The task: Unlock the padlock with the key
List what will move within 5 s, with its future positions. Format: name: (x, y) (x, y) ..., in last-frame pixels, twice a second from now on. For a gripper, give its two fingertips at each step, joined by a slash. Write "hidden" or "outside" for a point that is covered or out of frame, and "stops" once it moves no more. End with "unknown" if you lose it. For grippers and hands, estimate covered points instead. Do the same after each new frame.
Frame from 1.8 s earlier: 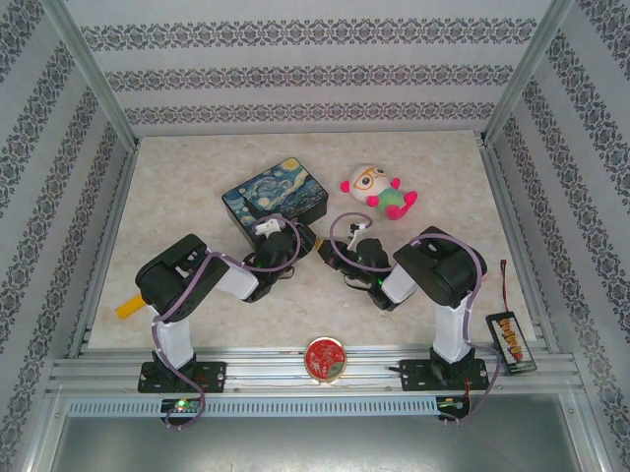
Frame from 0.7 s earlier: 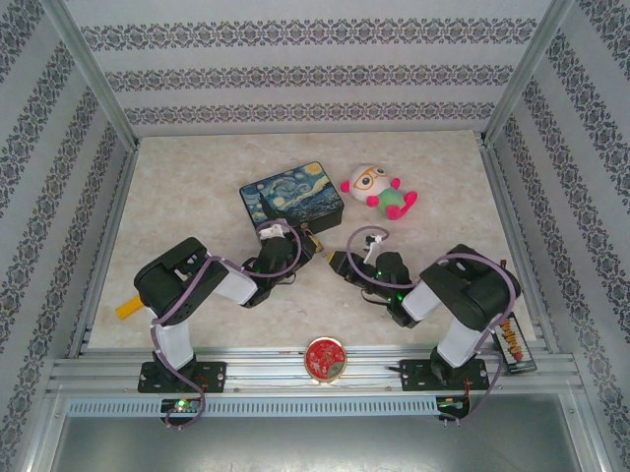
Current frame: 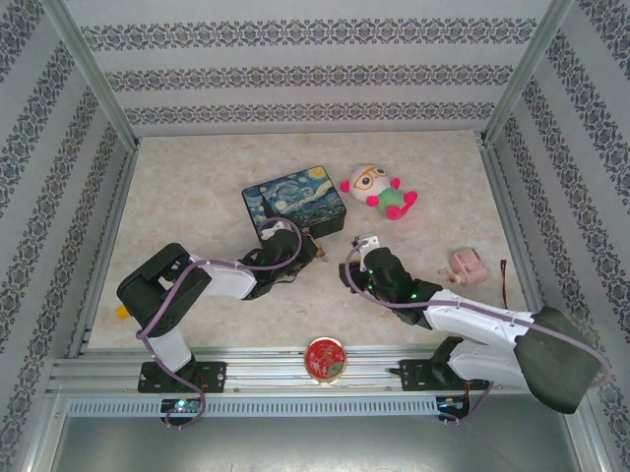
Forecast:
brass padlock: (315, 245) (315, 245) (315, 245) (315, 244) (315, 243) (314, 241) (312, 241) (308, 243) (305, 246) stops
small silver key: (325, 259) (325, 259) hidden hidden hidden (327, 251) (324, 248) (317, 254) (311, 261) stops
robot's left gripper: (314, 247)/(315, 247) (317, 248)/(317, 248) (317, 247)/(317, 247) (317, 247)/(317, 247) (317, 247)/(317, 246) (317, 244)/(321, 240) (310, 256)/(325, 240) (289, 250)/(313, 233) (267, 240)/(293, 224) (240, 241)/(270, 226) (226, 231)/(257, 215)
robot's right gripper: (342, 265)/(350, 263) (328, 271)/(335, 266) (322, 268)/(328, 264) (325, 264)/(331, 260) (326, 263)/(326, 262) (327, 253)/(327, 253) (324, 247)/(324, 247) (317, 250)/(319, 250) (314, 257)/(319, 257) (312, 245)/(316, 245) (302, 240)/(307, 239)

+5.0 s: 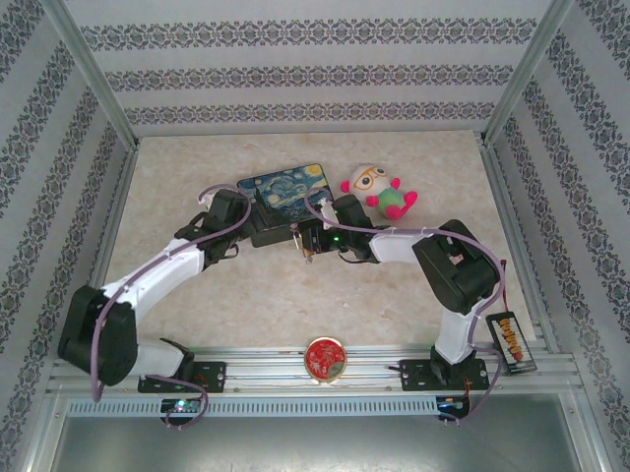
Starry Night tin box: (287, 205) (287, 205) (287, 205) (288, 206) (293, 210) (297, 213) (297, 213) (297, 211) (296, 210) stops
brass padlock: (302, 244) (302, 244) (301, 244) (302, 247) (307, 251) (312, 256) (312, 255) (313, 252) (313, 248) (312, 245) (314, 241)
small silver key: (309, 261) (309, 261) (307, 261) (306, 265) (309, 270) (312, 274) (311, 272) (310, 269) (308, 265) (307, 261) (308, 257)
robot's left gripper: (227, 231)/(257, 215) (234, 229)/(266, 218) (235, 229)/(267, 218) (232, 241)/(263, 228) (234, 245)/(267, 233) (240, 248)/(272, 236) stops
robot's right gripper: (302, 240)/(306, 239) (300, 239)/(305, 239) (298, 239)/(303, 239) (301, 240)/(302, 240) (310, 251)/(310, 251) (311, 250)/(312, 250) (311, 248)/(312, 249) (314, 245)/(314, 245) (315, 241)/(315, 241) (316, 237)/(316, 238) (318, 233)/(318, 233)

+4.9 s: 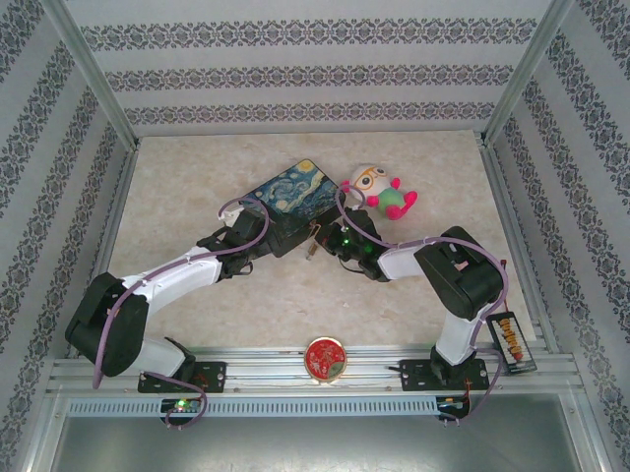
brass padlock: (314, 242) (315, 238) (317, 235) (318, 231) (321, 227) (322, 229) (323, 232) (329, 232) (334, 239) (337, 250) (340, 261)
small silver key: (308, 258) (308, 254) (309, 250) (309, 246) (312, 241) (312, 242) (312, 244) (318, 243) (325, 251) (331, 265) (337, 278)
robot's left gripper: (239, 248)/(271, 236) (239, 249)/(271, 237) (247, 238)/(279, 226) (252, 240)/(283, 228) (252, 240)/(283, 228) (251, 240)/(282, 228) (246, 242)/(277, 229) (246, 242)/(276, 229) (236, 236)/(262, 222) (232, 221)/(253, 208) (229, 217)/(257, 201)
robot's right gripper: (317, 234)/(318, 234) (317, 230)/(318, 230) (319, 229)/(319, 229) (321, 225)/(322, 225) (325, 219)/(326, 219) (326, 221)/(326, 221) (327, 230)/(327, 230) (335, 225)/(335, 225) (346, 225)/(346, 225) (360, 235)/(360, 235) (348, 256)/(348, 256)

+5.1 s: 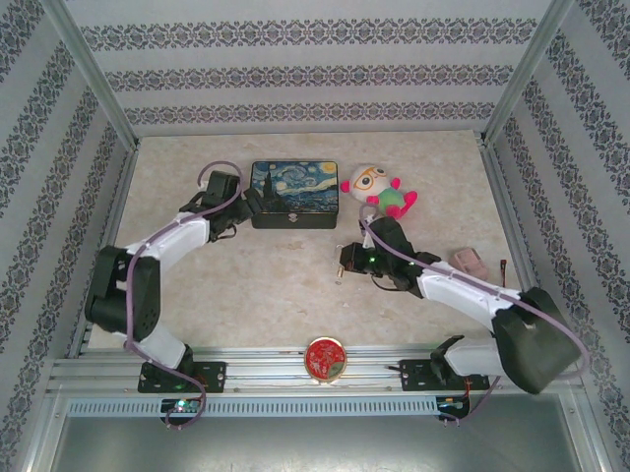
brass padlock: (341, 264) (321, 268) (319, 272) stops
small silver key: (339, 281) (322, 287) (322, 289) stops
robot's left gripper: (227, 219)/(255, 203) (208, 236)/(235, 217) (195, 238)/(222, 217) (191, 241)/(218, 220) (168, 249)/(200, 230) (166, 248)/(203, 239) (169, 238)/(206, 235) (172, 228)/(207, 225) (191, 225)/(224, 227) (191, 217)/(224, 219) (191, 217)/(224, 219)
robot's right gripper: (341, 256)/(341, 256) (311, 259)/(311, 259) (322, 265)/(323, 266) (331, 254)/(341, 255) (381, 229)/(410, 232) (405, 227)/(442, 231) (414, 209)/(450, 215) (420, 211)/(455, 219) (426, 211)/(462, 218) (423, 217)/(459, 222) (410, 223)/(444, 224)

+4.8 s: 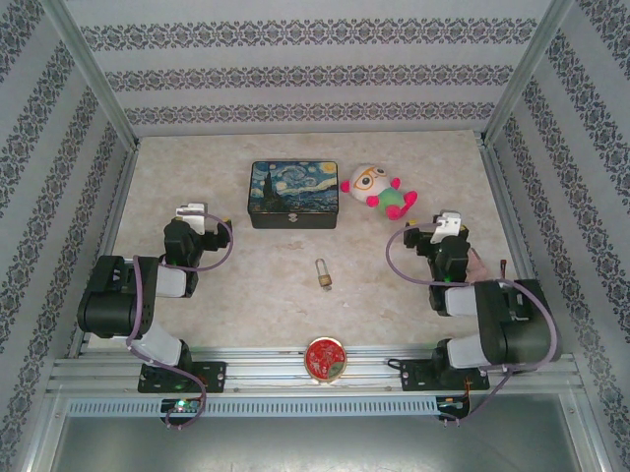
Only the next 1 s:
robot's right gripper: (415, 221)/(449, 224) (406, 213)/(438, 212) (410, 214)/(443, 215)

